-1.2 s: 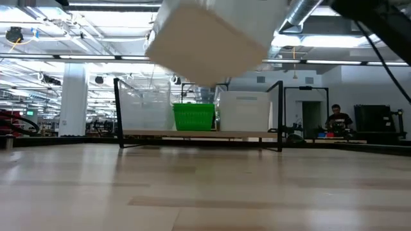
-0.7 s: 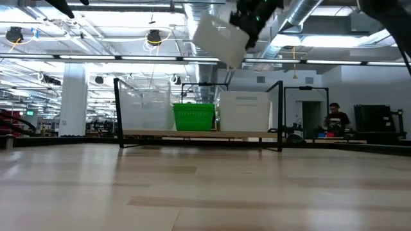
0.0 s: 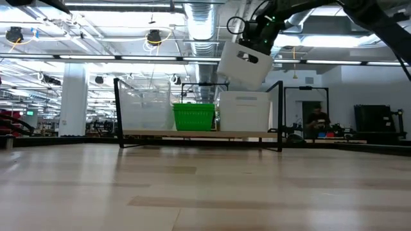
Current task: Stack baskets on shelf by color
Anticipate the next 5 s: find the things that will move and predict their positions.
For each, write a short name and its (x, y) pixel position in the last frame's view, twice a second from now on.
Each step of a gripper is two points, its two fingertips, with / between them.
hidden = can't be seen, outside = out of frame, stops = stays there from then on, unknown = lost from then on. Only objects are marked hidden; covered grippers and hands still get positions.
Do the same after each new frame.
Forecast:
white plastic basket: (244, 66) (247, 85) (249, 87) (248, 94) (247, 101) stops
robot's left gripper: (74, 14)/(84, 3) (77, 14)/(88, 2) (78, 13)/(88, 2) (78, 13)/(88, 2) outside outside outside (108, 33)/(112, 18) (100, 71)/(104, 57) (99, 82)/(103, 70) (99, 84)/(103, 72)
robot's right gripper: (245, 79)/(245, 79) (245, 94)/(245, 94) (246, 95)/(246, 95) (246, 95)/(244, 95) (239, 58)/(240, 59) outside outside outside/(302, 2) (326, 18)/(318, 32) (316, 51)/(311, 63) (316, 63)/(311, 75)

